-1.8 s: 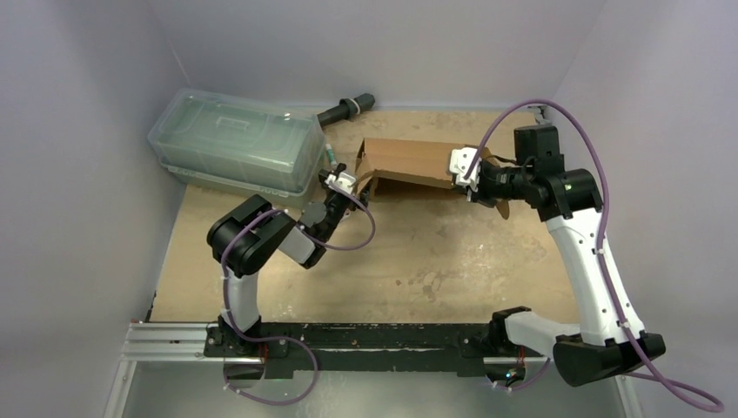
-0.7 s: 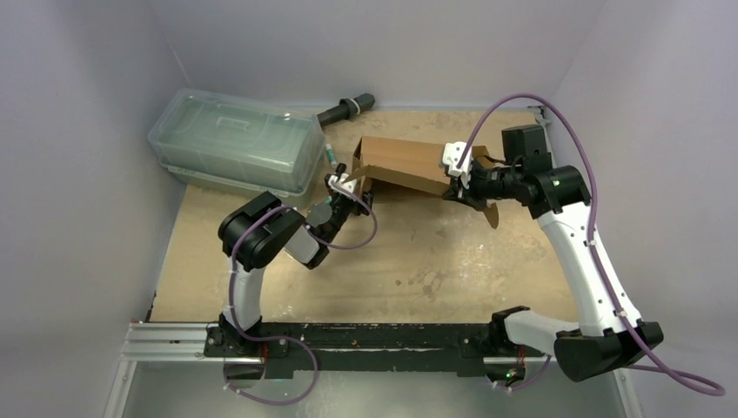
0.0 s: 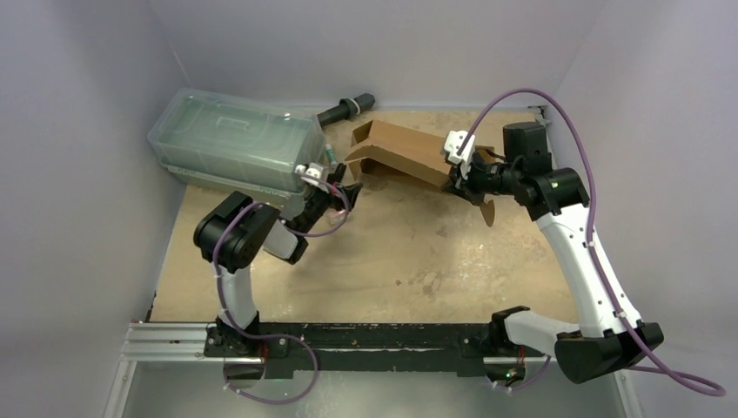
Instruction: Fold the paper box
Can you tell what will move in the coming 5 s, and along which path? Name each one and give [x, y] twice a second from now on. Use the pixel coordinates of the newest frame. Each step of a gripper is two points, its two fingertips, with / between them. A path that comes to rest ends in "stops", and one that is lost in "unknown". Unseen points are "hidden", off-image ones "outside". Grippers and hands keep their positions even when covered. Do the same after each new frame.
robot's left gripper: [340, 173]/[360, 182] [325, 163]/[346, 177] [339, 154]/[357, 171] [350, 143]/[367, 161] [346, 144]/[366, 157] [350, 140]/[365, 150] [343, 133]/[361, 148] [334, 169]/[352, 186] [317, 179]/[344, 201] [345, 139]/[366, 160] [364, 143]/[365, 144]
robot's right gripper: [442, 187]/[442, 186] [448, 191]/[448, 190] [451, 197]/[451, 196] [440, 182]/[440, 181] [437, 181]/[437, 180] [436, 176]/[436, 175] [457, 169]/[458, 168] [460, 191]/[460, 190] [454, 151]/[454, 150] [449, 153]/[450, 152] [447, 150]/[450, 133]

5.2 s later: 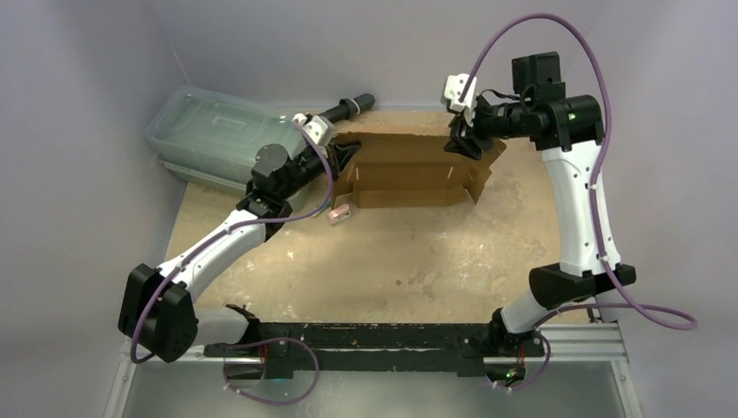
brown cardboard box: [415, 169] [414, 155] [421, 142] [424, 149] [420, 165] [421, 169] stops
robot's left gripper: [359, 143]/[359, 144] [360, 147]/[361, 147] [316, 145]/[336, 156] [297, 162]/[319, 165] [303, 167]/[322, 170] [312, 174]/[329, 177] [329, 164]/[347, 169] [330, 173]/[349, 179] [324, 181]/[345, 190] [337, 167]/[353, 172] [347, 171]/[348, 171]
robot's right gripper: [445, 147]/[450, 126] [449, 132]/[449, 130] [464, 125]/[464, 124] [473, 128]/[473, 127] [462, 151]/[462, 150] stops

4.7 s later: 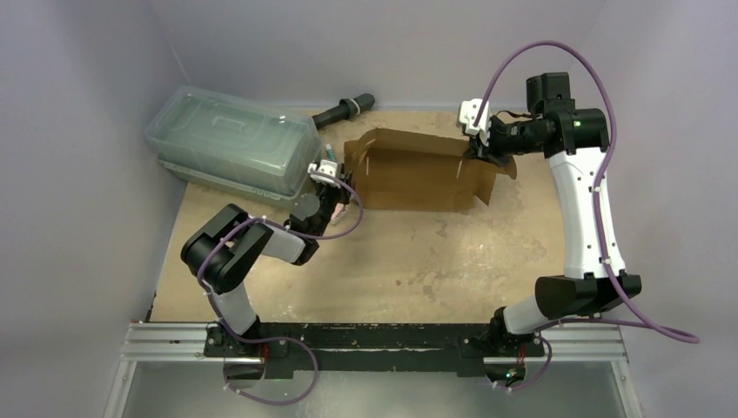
robot's left gripper: [344, 168]/[351, 170] [351, 176]/[351, 176] [365, 180]/[366, 180] [372, 176]/[376, 177] [369, 179]/[378, 185] [344, 186]/[361, 195] [352, 175]/[371, 184] [360, 172]/[381, 182] [355, 171]/[372, 174] [352, 169]/[377, 174] [347, 167]/[373, 173]
robot's right gripper: [465, 154]/[465, 153] [465, 148]/[466, 147] [463, 153]/[464, 152] [461, 163]/[461, 162] [461, 167]/[461, 166] [462, 168]/[462, 167] [461, 169]/[461, 168] [459, 172]/[459, 171] [456, 173]/[456, 173] stops

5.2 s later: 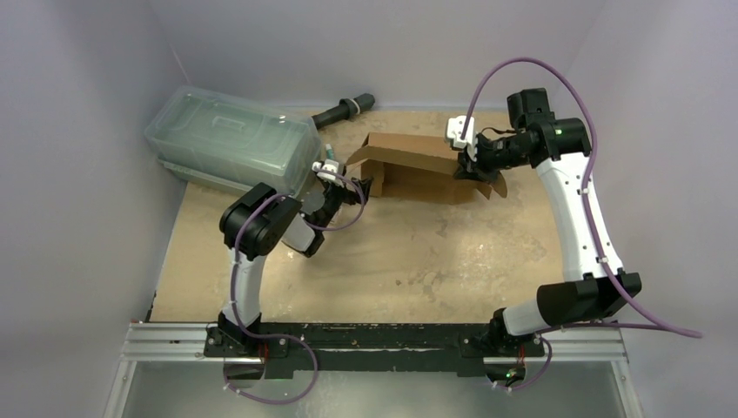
brown cardboard box: [424, 169] [422, 166] [420, 162] [420, 165] [420, 166] [416, 180] [408, 205] [402, 228] [402, 239] [402, 242] [404, 229]
robot's left gripper: [348, 169]/[372, 177] [348, 165]/[374, 174] [351, 162]/[374, 169] [355, 168]/[367, 174] [342, 171]/[360, 183] [338, 177]/[358, 190] [313, 179]/[341, 202] [318, 190]/[342, 212] [318, 207]/[343, 222] [275, 221]/[303, 219] [285, 245]/[313, 241]
robot's right gripper: [454, 176]/[454, 175] [451, 177]/[452, 176] [449, 178]/[449, 177] [448, 178]/[448, 177] [447, 180]/[447, 179] [460, 161]/[460, 160] [484, 168]/[484, 166] [478, 193]/[479, 192] [462, 185]/[463, 183] [453, 196]/[453, 195] [454, 180]/[454, 179]

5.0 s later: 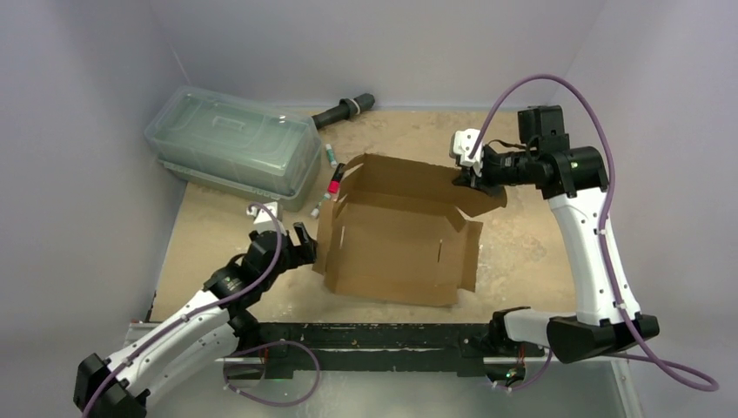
brown cardboard box: [404, 229] [407, 227] [407, 225] [403, 212] [405, 227] [406, 222] [408, 207] [404, 219] [403, 239] [403, 222] [405, 195]
robot's left gripper: [287, 246]/[315, 242] [319, 237]/[341, 239] [323, 231]/[340, 235] [333, 232]/[348, 235] [338, 228]/[354, 229] [344, 213]/[359, 216] [351, 181]/[370, 186] [341, 205]/[360, 213] [343, 224]/[357, 230] [350, 206]/[363, 212] [346, 198]/[360, 208]
robot's right gripper: [454, 180]/[454, 179] [453, 182]/[453, 181] [456, 179]/[456, 178] [455, 164]/[456, 163] [448, 185]/[448, 184] [450, 167]/[450, 166] [454, 156]/[455, 155] [450, 193]/[450, 192] [449, 212]/[449, 211] [444, 170]/[445, 163] [441, 156]/[446, 130]

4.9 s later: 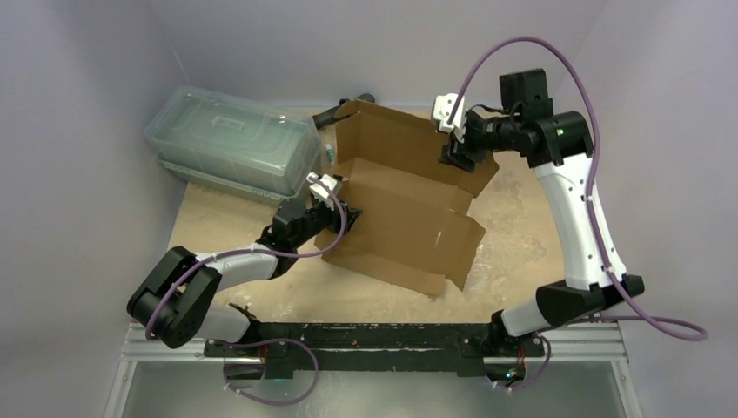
brown cardboard box: [405, 196] [407, 189] [416, 174] [428, 176] [430, 189] [425, 192] [429, 194] [432, 196] [435, 200] [429, 203] [444, 197]
robot's left gripper: [347, 199]/[361, 209] [342, 192]/[356, 203] [345, 174]/[360, 185] [328, 176]/[352, 192] [325, 131]/[355, 158] [358, 139]/[382, 163] [376, 147]/[377, 148] [382, 153]/[383, 154] [385, 151]/[385, 152] [386, 149]/[386, 150] [341, 149]/[357, 163]
robot's right gripper: [439, 159]/[443, 134] [451, 149]/[459, 122] [460, 129]/[460, 128] [478, 137]/[478, 136] [467, 143]/[467, 142] [463, 142]/[464, 141] [455, 157]/[468, 120] [447, 134]/[464, 96] [440, 149]/[453, 109] [440, 136]/[441, 134] [458, 133]/[459, 132]

